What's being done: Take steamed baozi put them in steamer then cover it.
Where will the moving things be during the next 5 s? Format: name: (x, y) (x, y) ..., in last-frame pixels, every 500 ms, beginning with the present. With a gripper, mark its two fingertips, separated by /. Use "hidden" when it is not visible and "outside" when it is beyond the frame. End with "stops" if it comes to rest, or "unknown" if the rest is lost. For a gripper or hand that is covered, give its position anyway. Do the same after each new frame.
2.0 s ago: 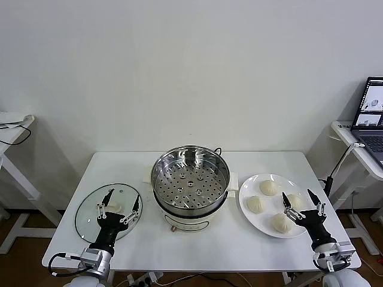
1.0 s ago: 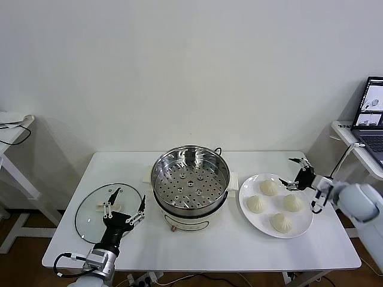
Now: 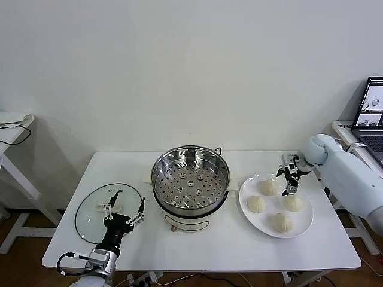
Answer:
white baozi: (269, 188) (268, 188) (265, 183) (260, 171) (255, 159) (238, 149) (208, 154) (195, 160) (193, 164) stops
robot's left gripper: (118, 191)/(144, 198) (118, 192)/(144, 199) (118, 193)/(144, 200) (120, 193)/(145, 200) (119, 193)/(144, 201) (116, 193)/(142, 201) (113, 195)/(138, 203) (112, 196)/(137, 204) (113, 196)/(138, 204) (113, 197)/(138, 205) (116, 197)/(141, 205)
robot's right gripper: (280, 176)/(285, 195) (273, 178)/(277, 196) (271, 180)/(275, 195) (272, 178)/(276, 193) (266, 156)/(276, 171) (231, 144)/(249, 154) (201, 150)/(220, 154) (191, 157)/(208, 161) (189, 161)/(206, 165) (188, 159)/(208, 165) (222, 143)/(241, 158)

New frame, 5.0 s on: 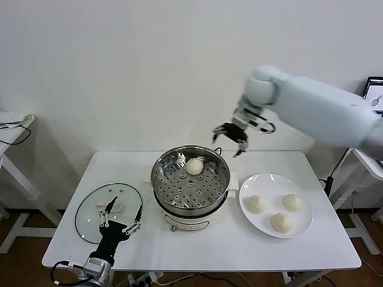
white baozi: (256, 204) (256, 204) (256, 204) (256, 204) (256, 204) (258, 202) (266, 193) (267, 184) (240, 173) (208, 167) (181, 173)
robot's right gripper: (222, 143)/(241, 158) (261, 169)/(273, 189) (264, 186)/(271, 206) (260, 192)/(265, 212) (258, 194)/(262, 212) (259, 196)/(263, 212) (266, 191)/(269, 207) (275, 173)/(279, 191) (250, 160)/(255, 180) (211, 157)/(216, 176) (185, 163)/(188, 180)

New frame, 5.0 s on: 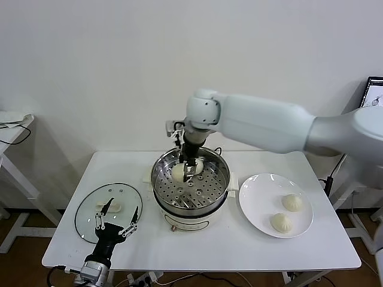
white baozi: (181, 173) (173, 179) stops
white baozi: (282, 223) (282, 223) (282, 223) (282, 223) (282, 223) (282, 223) (282, 223) (282, 223) (282, 222) (272, 202) (259, 177)
robot's right gripper: (185, 163)/(188, 180) (177, 169)/(179, 185) (176, 166)/(179, 186) (220, 156)/(226, 177) (275, 183)/(283, 205) (285, 201)/(293, 223) (282, 209)/(290, 230) (281, 213)/(288, 232) (282, 214)/(288, 230) (289, 198)/(296, 215) (276, 161)/(286, 179)

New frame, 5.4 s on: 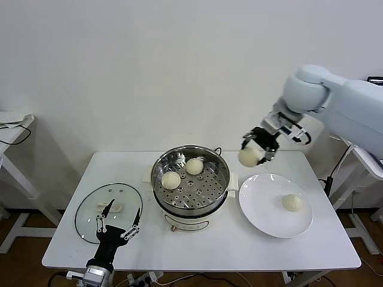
white baozi: (250, 157) (218, 162) (200, 177) (193, 188) (190, 194) (187, 198) stops
robot's left gripper: (112, 200)/(139, 208) (110, 200)/(136, 208) (108, 200)/(134, 208) (105, 201)/(132, 208) (105, 201)/(131, 208) (106, 201)/(132, 208) (107, 200)/(134, 208) (111, 199)/(137, 208) stops
robot's right gripper: (245, 149)/(260, 164) (210, 154)/(229, 161) (193, 176)/(212, 178) (186, 191)/(206, 190) (183, 198)/(202, 198) (180, 195)/(203, 196) (199, 175)/(223, 183) (258, 167)/(274, 186) (289, 177)/(299, 197) (297, 186)/(305, 206) (296, 191)/(302, 211)

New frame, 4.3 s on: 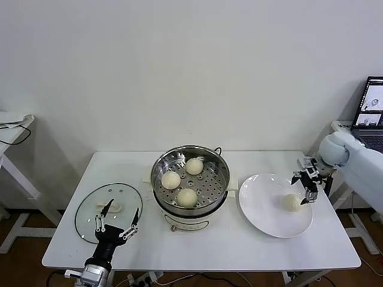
white baozi: (293, 203) (293, 203) (293, 203) (292, 203) (294, 195) (273, 187) (246, 178) (220, 170) (210, 173) (208, 179) (207, 182)
robot's left gripper: (111, 199)/(138, 208) (112, 200)/(138, 208) (112, 201)/(138, 209) (113, 201)/(138, 210) (112, 200)/(138, 209) (112, 198)/(138, 207) (111, 195)/(137, 204) (108, 194)/(134, 203) (106, 194)/(132, 202) stops
robot's right gripper: (296, 184)/(304, 204) (297, 190)/(304, 209) (293, 192)/(300, 211) (293, 196)/(298, 212) (295, 190)/(300, 206) (285, 165)/(290, 181) (254, 152)/(258, 170) (222, 158)/(226, 176) (213, 164)/(216, 180) (210, 170)/(214, 186) (210, 174)/(213, 189)

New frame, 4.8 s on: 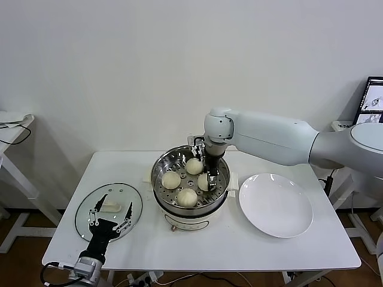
robot's left gripper: (105, 195)/(131, 203) (106, 194)/(132, 202) (104, 193)/(131, 200) (97, 186)/(124, 192) (95, 183)/(122, 188) (92, 181)/(120, 186) (89, 186)/(115, 194) (97, 197)/(110, 210) (100, 199)/(107, 212) (102, 194)/(108, 208) (106, 190)/(111, 203)
robot's right gripper: (210, 173)/(213, 189) (210, 170)/(214, 189) (216, 156)/(220, 176) (227, 136)/(224, 158) (259, 113)/(241, 130) (287, 143)/(262, 150) (300, 171)/(274, 173) (302, 181)/(276, 181) (302, 184)/(276, 183) (300, 185)/(274, 184) (299, 187)/(273, 187)

